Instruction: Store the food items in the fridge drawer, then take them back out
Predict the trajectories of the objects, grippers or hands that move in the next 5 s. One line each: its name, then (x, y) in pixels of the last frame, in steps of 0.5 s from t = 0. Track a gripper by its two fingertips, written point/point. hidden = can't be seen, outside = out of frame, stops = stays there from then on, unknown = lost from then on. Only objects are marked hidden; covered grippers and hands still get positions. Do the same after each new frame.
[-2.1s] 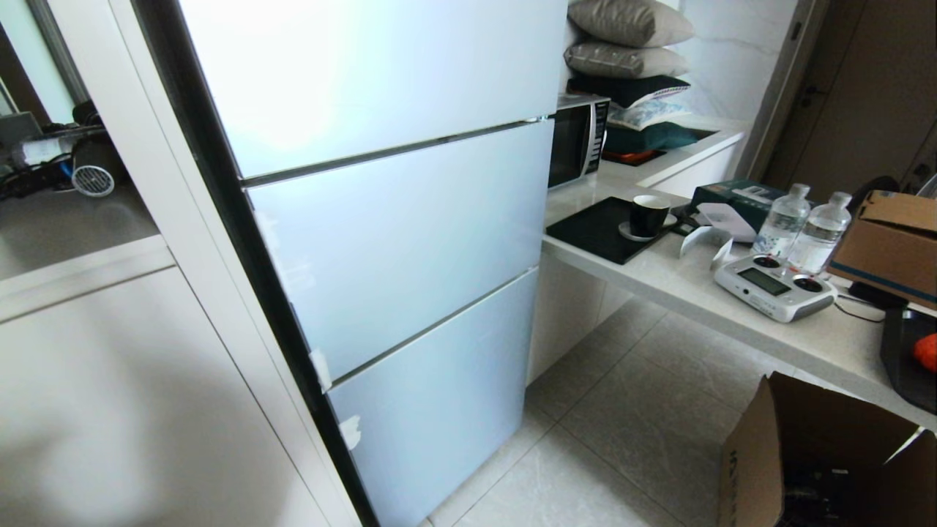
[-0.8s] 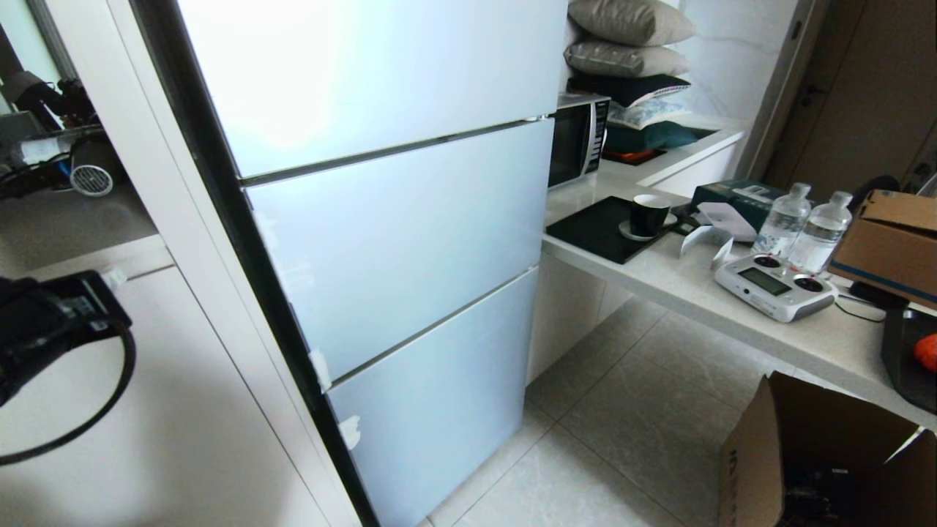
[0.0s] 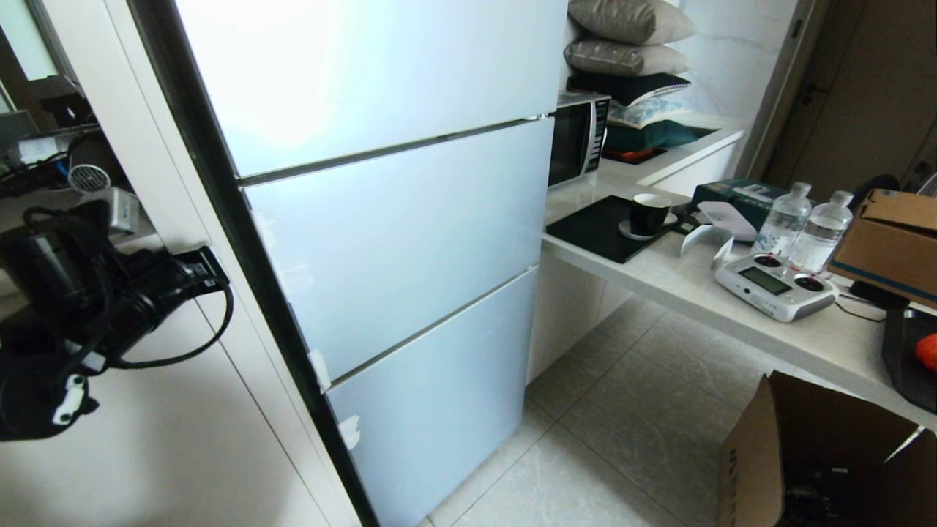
silver middle fridge door: (413, 239) (413, 239) (413, 239) (413, 239) (414, 239) (418, 241) (422, 246) (430, 254) (493, 270) (570, 286) (663, 274)
robot's left gripper: (212, 245)/(215, 244) (236, 234)/(239, 234) (247, 232)/(250, 232) (258, 227)/(260, 226) (274, 231)/(276, 230) (293, 233)/(295, 233) (301, 242)/(303, 242) (307, 258)/(310, 258) (343, 279)/(345, 279) (328, 289)/(331, 290) (150, 275)/(155, 275)

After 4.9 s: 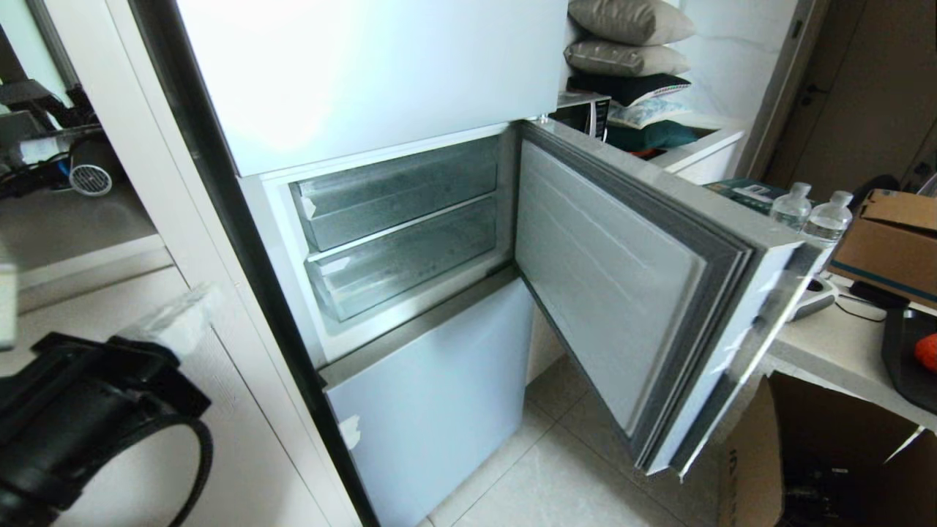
silver middle fridge door: (650, 281) (697, 255) (706, 242) (703, 244) (711, 249) (788, 269) (869, 291) (906, 331) (929, 351) (930, 340) (931, 334)
clear plastic fridge drawer: (406, 259) (406, 259) (406, 259) (406, 259) (415, 258) (496, 256) (619, 263) (722, 283) (789, 288) (798, 275) (802, 265)
robot's left gripper: (221, 280)/(225, 281) outside outside outside stops

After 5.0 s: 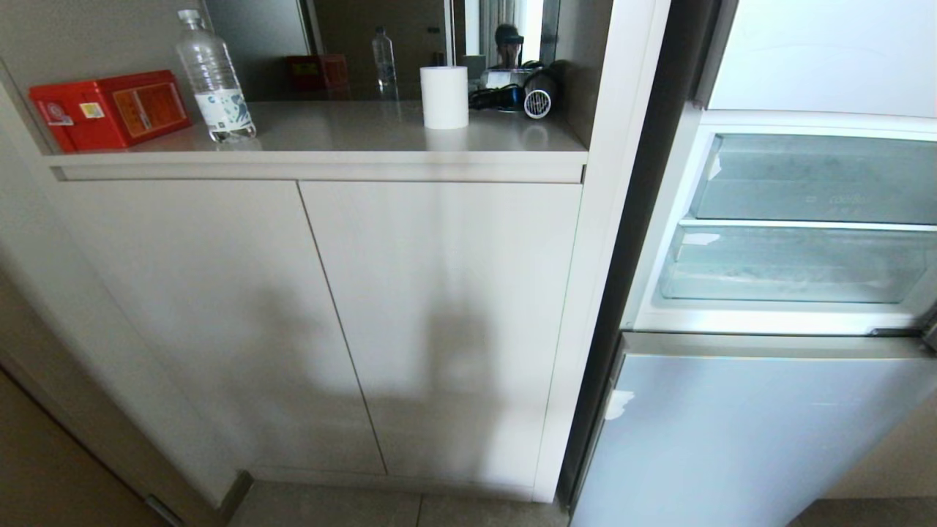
robot's right gripper: outside (898, 378)/(910, 378) (716, 278)/(760, 277) (694, 267)/(748, 267) (680, 263)/(738, 261) (677, 253)/(736, 251) (677, 248)/(737, 247) (676, 245)/(735, 244) (681, 245)/(731, 244) (682, 244)/(685, 244) (687, 251)/(689, 251)

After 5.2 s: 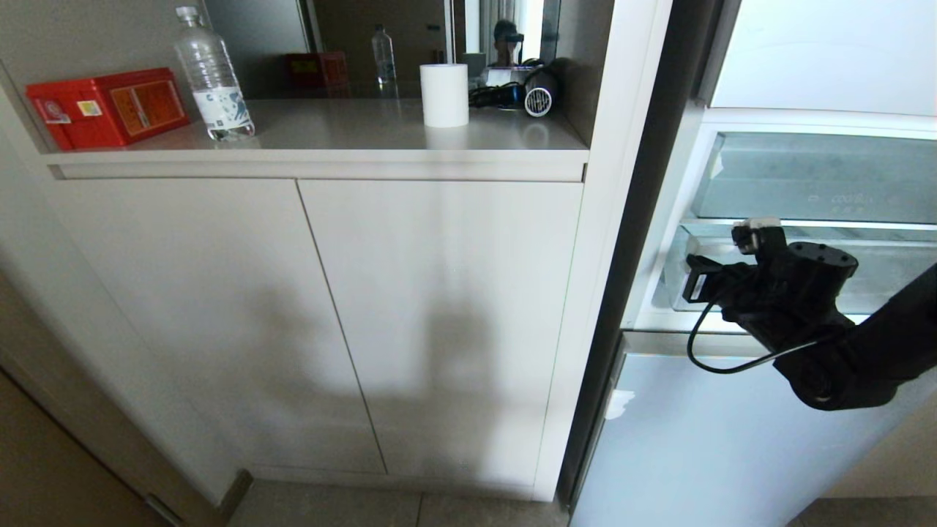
clear plastic fridge drawer: (807, 269) (818, 282) (821, 287) (822, 287) (823, 289) (829, 297) (838, 310) (843, 319) stops
robot's right gripper: (694, 261)/(697, 261) (717, 292)/(748, 291) (785, 288)/(855, 289) (810, 242)/(890, 247) (782, 255)/(855, 257) (801, 286)/(879, 292) (847, 297)/(934, 306) (875, 318)/outside (862, 308)/outside (907, 286)/outside outside

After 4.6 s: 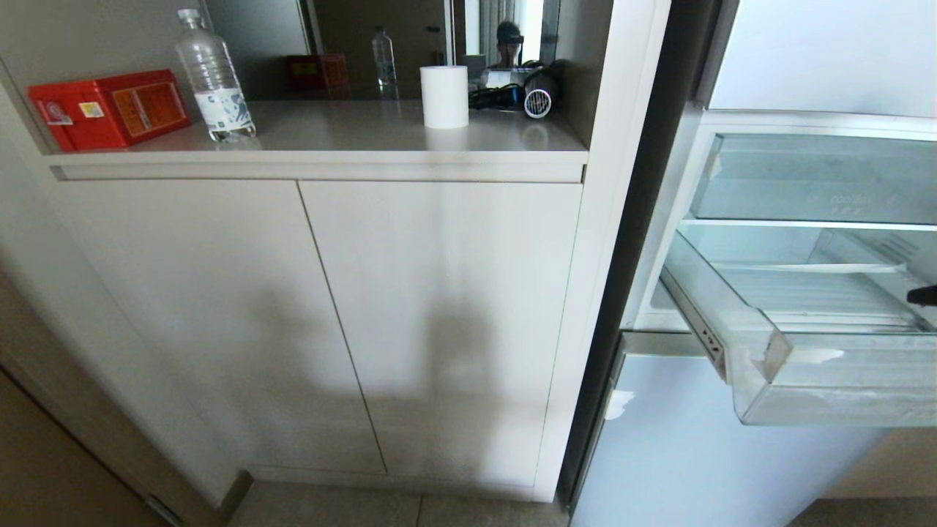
silver middle fridge door: (931, 334) (931, 334) (931, 334) (931, 334) (931, 334) (931, 334) (925, 311) (889, 241) (798, 233) (696, 220) (682, 217)
clear plastic fridge drawer: (843, 321) (843, 321) (843, 321) (843, 321) (843, 321) (843, 321) (813, 312) (695, 285) (555, 276) (428, 271) (416, 271)
robot's right gripper: (924, 298)/outside outside outside outside outside outside stops

